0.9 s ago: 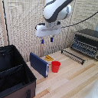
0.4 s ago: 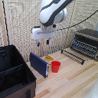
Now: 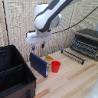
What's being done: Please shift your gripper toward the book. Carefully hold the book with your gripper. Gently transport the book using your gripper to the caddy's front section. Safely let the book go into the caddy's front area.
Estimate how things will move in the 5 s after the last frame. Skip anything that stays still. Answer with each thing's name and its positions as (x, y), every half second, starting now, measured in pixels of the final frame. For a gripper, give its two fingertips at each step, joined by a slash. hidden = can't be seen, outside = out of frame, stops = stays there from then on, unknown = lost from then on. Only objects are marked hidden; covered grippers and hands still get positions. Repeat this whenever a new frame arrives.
dark blue book: (39, 65) (39, 65) (39, 65) (39, 65) (39, 65) (38, 65) (38, 57) (39, 49) (41, 40) (42, 32) (37, 34)
gripper: (43, 47)/(35, 49) (40, 52)/(33, 54) (39, 59)/(32, 62) (40, 60)/(33, 62) (38, 60)/(34, 62) (37, 60)/(35, 61) (35, 54)/(33, 54) (38, 44)/(35, 44) (41, 34)/(39, 35) (44, 25)/(41, 25) (41, 27)/(38, 27)

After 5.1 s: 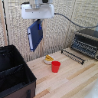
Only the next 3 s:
dark blue book: (35, 35) (29, 38) (23, 42) (18, 45) (13, 50) (8, 59) (7, 67)
gripper: (40, 28)/(37, 28) (35, 32)/(32, 32) (30, 34)/(28, 34) (26, 36)/(24, 36) (21, 40)/(19, 40) (16, 49)/(14, 48) (13, 58)/(11, 57)

